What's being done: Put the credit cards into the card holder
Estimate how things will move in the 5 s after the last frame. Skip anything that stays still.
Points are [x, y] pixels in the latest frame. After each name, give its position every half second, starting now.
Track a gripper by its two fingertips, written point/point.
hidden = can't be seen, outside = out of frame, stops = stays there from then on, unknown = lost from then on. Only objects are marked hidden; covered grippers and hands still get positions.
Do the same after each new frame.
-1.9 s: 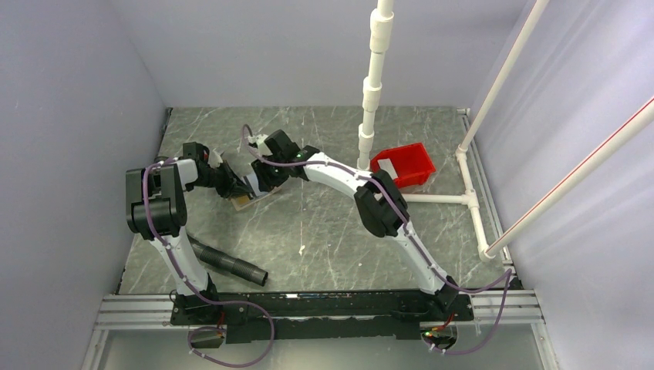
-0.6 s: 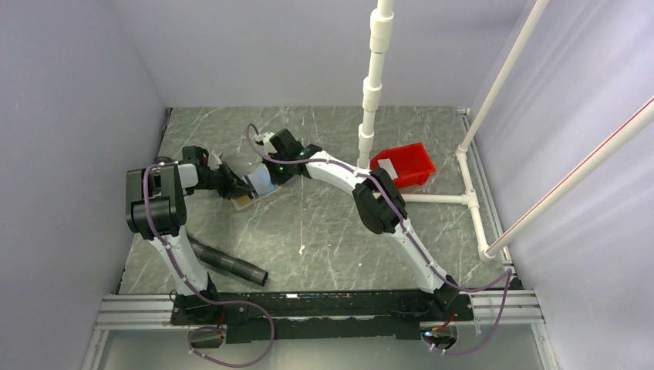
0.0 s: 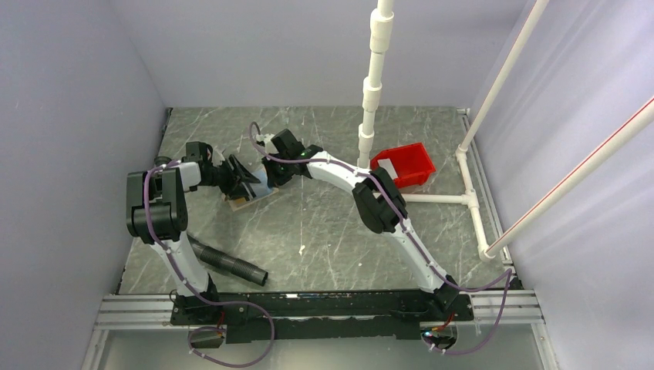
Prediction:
robot's left gripper: [251, 192]/[259, 181] [252, 191]/[261, 179] [249, 191]/[259, 180] [253, 189]/[267, 179] [249, 181]/[252, 179] [254, 183]/[254, 183] [253, 186]/[253, 186] [253, 186]/[253, 186] [251, 186]/[254, 184] [212, 173]/[223, 163] [217, 180]/[233, 166]
robot's right gripper: [269, 187]/[269, 187] [269, 188]/[269, 188] [269, 188]/[269, 188] [271, 187]/[271, 186] [273, 186]/[280, 184] [273, 183]/[281, 181] [269, 183]/[277, 182] [264, 182]/[270, 181] [257, 186]/[262, 186] [237, 191]/[244, 188] [259, 200]/[271, 193]

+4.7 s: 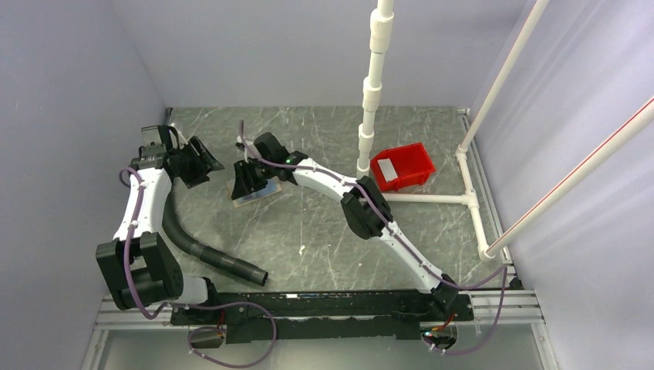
robot's left gripper: [209, 177]/[222, 166] [228, 182]/[242, 168] [241, 179]/[256, 169] [247, 181]/[260, 171] stops
robot's right gripper: [234, 197]/[242, 194] [291, 230]/[304, 218] [389, 187]/[410, 190] [383, 157]/[403, 161] [377, 168]/[394, 172] [380, 164]/[392, 168] [384, 165]/[389, 167] [383, 165]/[390, 167] [379, 164]/[395, 169] [380, 163]/[388, 167] [384, 164]/[387, 165]

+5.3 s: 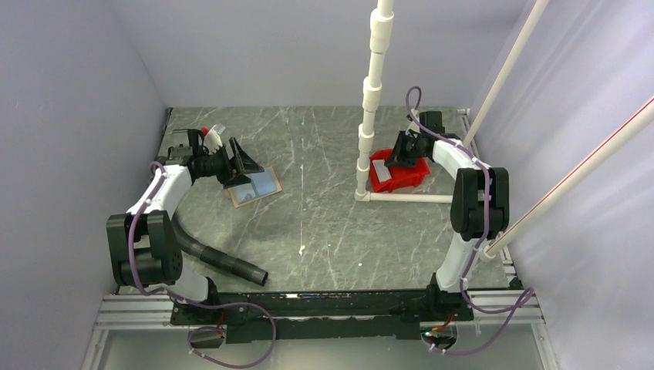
black credit card: hidden hidden hidden hidden [389, 167] [398, 157] [363, 218] [343, 217] [332, 203] [300, 189] [266, 174]
robot's left gripper: [251, 179]/[263, 169] [252, 179]/[263, 169] [252, 179]/[263, 169] [252, 179]/[263, 169] [252, 179]/[263, 169] [253, 180]/[265, 169] [304, 197]/[308, 191] [330, 206]/[329, 208] [321, 196]/[321, 196] [306, 181]/[308, 181] [208, 191]/[226, 174]
robot's right gripper: [386, 163]/[387, 164] [380, 161]/[395, 166] [377, 165]/[387, 169] [379, 164]/[386, 167] [383, 164]/[386, 165] [399, 150]/[399, 150] [366, 215]/[366, 215] [343, 210]/[343, 210] [338, 210]/[340, 207] [335, 206]/[335, 206] [279, 183]/[279, 183]

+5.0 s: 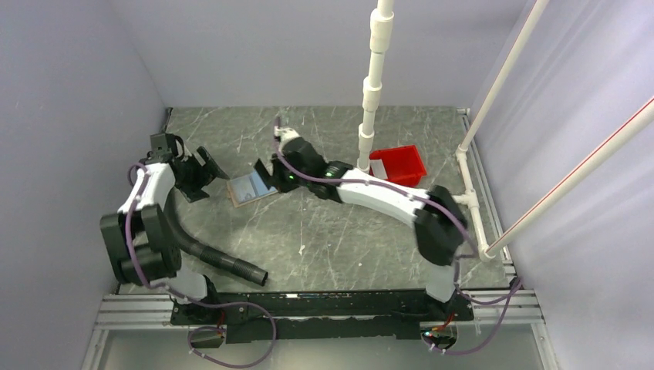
black credit card: [263, 173] [263, 171] [260, 177] [261, 181] [259, 182] [257, 182] [261, 184] [260, 185] [257, 184] [253, 183] [251, 179]
robot's left gripper: [209, 194]/[227, 177] [219, 199]/[234, 185] [222, 200]/[234, 189] [223, 199]/[232, 191] [226, 199]/[233, 192] stops
robot's right gripper: [273, 182]/[273, 182] [269, 177]/[269, 177] [267, 184]/[267, 184] [270, 186]/[270, 186] [268, 187]/[268, 187] [266, 187]/[266, 187] [271, 190]/[271, 190] [272, 191]/[272, 191] [265, 189]/[265, 189] [262, 190]/[262, 190] [259, 185]/[259, 185]

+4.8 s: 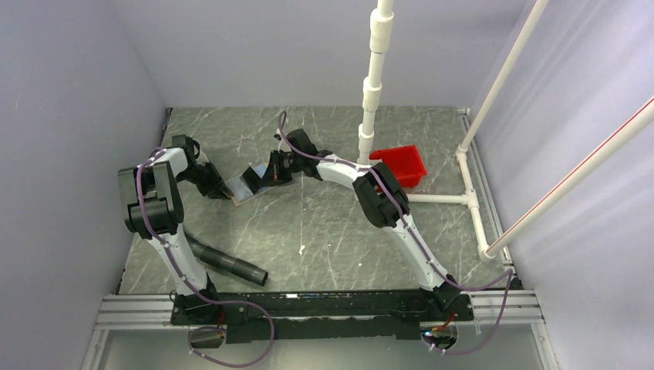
robot's left gripper: [230, 197]/[233, 195] [230, 197]/[233, 195] [231, 197]/[233, 195] [232, 197]/[235, 195] [236, 198]/[237, 197] [239, 200]/[240, 199] [239, 200]/[240, 200] [238, 209]/[243, 204] [229, 196]/[247, 183] [252, 182]/[271, 174] [255, 186]/[274, 179]
robot's right gripper: [260, 185]/[260, 185] [257, 184]/[257, 184] [256, 188]/[257, 188] [257, 179]/[269, 174] [256, 178]/[265, 174] [251, 182]/[257, 179] [248, 189]/[252, 185] [251, 181]/[268, 171] [358, 204]/[381, 194] [389, 166]/[412, 172] [371, 160]/[392, 167]

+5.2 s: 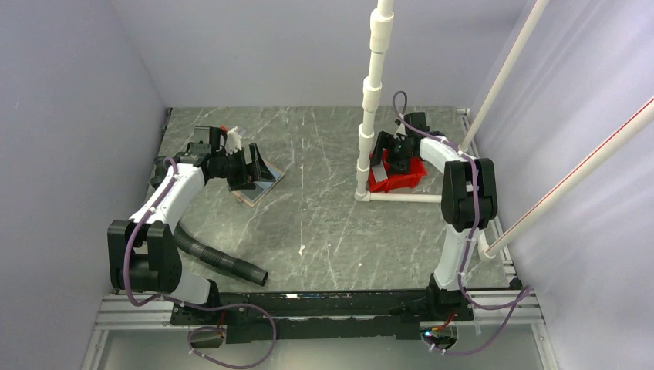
red plastic bin: [396, 170] [396, 170] [395, 170] [392, 167] [389, 165] [387, 165] [396, 167] [406, 171] stops
silver credit card: hidden hidden hidden [384, 165] [382, 162] [390, 162] [408, 167] hidden hidden [351, 212] [338, 192]
robot's left gripper: [256, 186]/[275, 179] [257, 186]/[275, 179] [258, 185]/[276, 178] [258, 185]/[276, 178] [259, 185]/[277, 178] [261, 186]/[278, 179] [261, 186]/[278, 179] [262, 186]/[278, 179] [270, 186]/[285, 179] [318, 205]/[324, 208] [335, 200]/[336, 203]
robot's right gripper: [369, 165]/[387, 172] [372, 165]/[385, 170] [378, 165]/[384, 167] [382, 162]/[384, 163] [386, 158]/[386, 158] [394, 160]/[395, 160] [414, 157]/[414, 157] [430, 168]/[430, 168] [409, 161]/[409, 161] [352, 202]/[352, 202] [343, 189]/[343, 188]

